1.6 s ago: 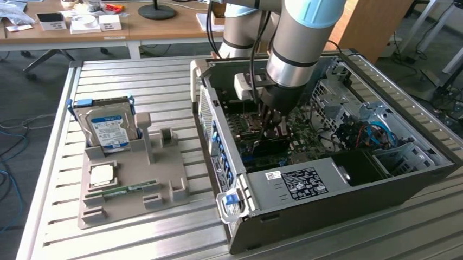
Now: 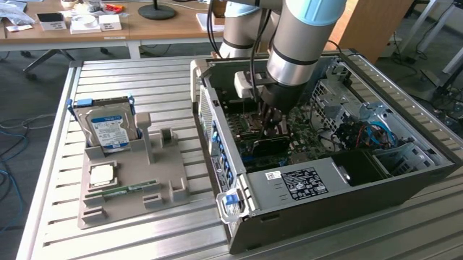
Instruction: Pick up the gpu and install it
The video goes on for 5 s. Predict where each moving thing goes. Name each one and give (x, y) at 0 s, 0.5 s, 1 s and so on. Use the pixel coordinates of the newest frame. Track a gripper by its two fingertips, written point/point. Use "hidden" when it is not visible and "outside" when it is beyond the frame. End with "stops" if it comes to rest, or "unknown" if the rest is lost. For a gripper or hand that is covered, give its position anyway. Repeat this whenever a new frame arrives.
gripper: (263, 137)/(263, 137) (264, 135)/(264, 135) (264, 132)/(264, 133) (265, 131)/(265, 131) (265, 131)/(265, 131) (266, 128)/(266, 128) (266, 125)/(267, 126) (267, 123)/(267, 123) (268, 120)/(268, 121) stops

